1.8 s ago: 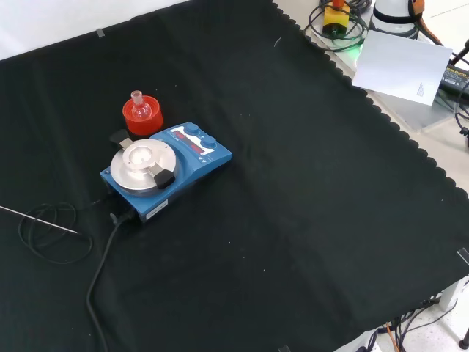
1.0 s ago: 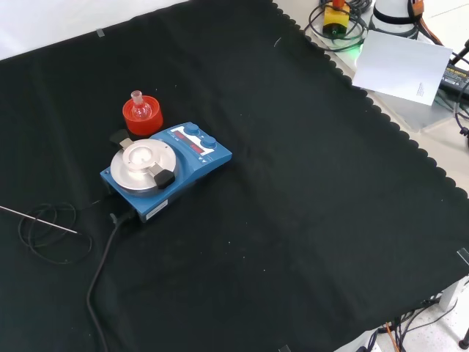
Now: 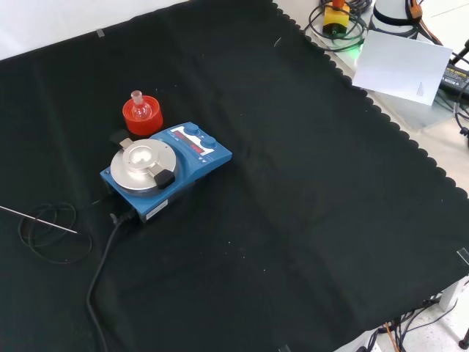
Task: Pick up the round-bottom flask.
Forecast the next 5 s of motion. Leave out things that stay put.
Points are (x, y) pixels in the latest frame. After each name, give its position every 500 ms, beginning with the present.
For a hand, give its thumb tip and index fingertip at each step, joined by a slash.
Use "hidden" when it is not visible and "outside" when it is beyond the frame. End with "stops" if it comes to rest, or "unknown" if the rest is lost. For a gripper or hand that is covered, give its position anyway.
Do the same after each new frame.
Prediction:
white five-fingered robot hand: outside outside outside (169, 21)/(129, 11) (163, 59)/(128, 53) (156, 73)/(120, 64) (155, 85)/(119, 76) (153, 92)/(119, 83) (152, 98)/(119, 91) (148, 101)/(124, 95) (146, 102)/(125, 95)

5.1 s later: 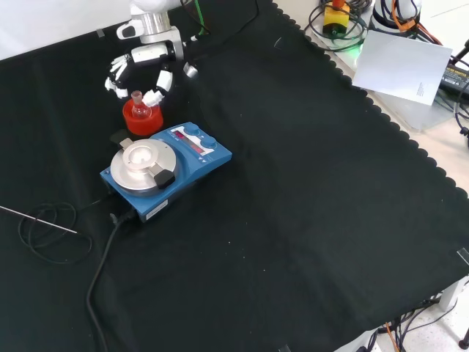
white five-fingered robot hand: (146, 102)/(125, 95) (144, 101)/(127, 95) (143, 102)/(128, 96) (143, 102)/(129, 97) (142, 102)/(130, 96) (142, 100)/(128, 94) (143, 98)/(128, 91) (144, 98)/(132, 92) (144, 99)/(133, 93) (142, 94)/(135, 89) (143, 93)/(132, 88)

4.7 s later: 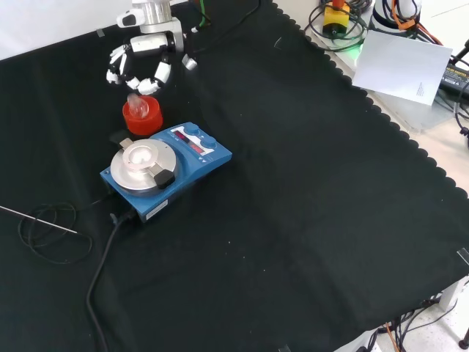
white five-fingered robot hand: (141, 89)/(136, 86) (144, 95)/(130, 90) (148, 100)/(124, 94) (153, 109)/(126, 104) (156, 114)/(129, 110) (156, 117)/(132, 113) (155, 119)/(133, 116) (154, 119)/(136, 116) (154, 117)/(137, 114) (155, 114)/(137, 110) (156, 114)/(138, 109)

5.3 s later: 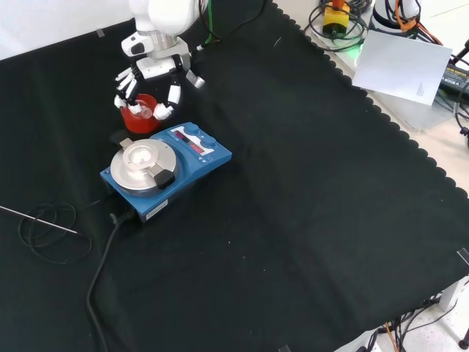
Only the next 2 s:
white five-fingered robot hand: (156, 115)/(138, 110) (155, 116)/(140, 112) (153, 115)/(139, 109) (153, 110)/(138, 103) (152, 100)/(138, 93)

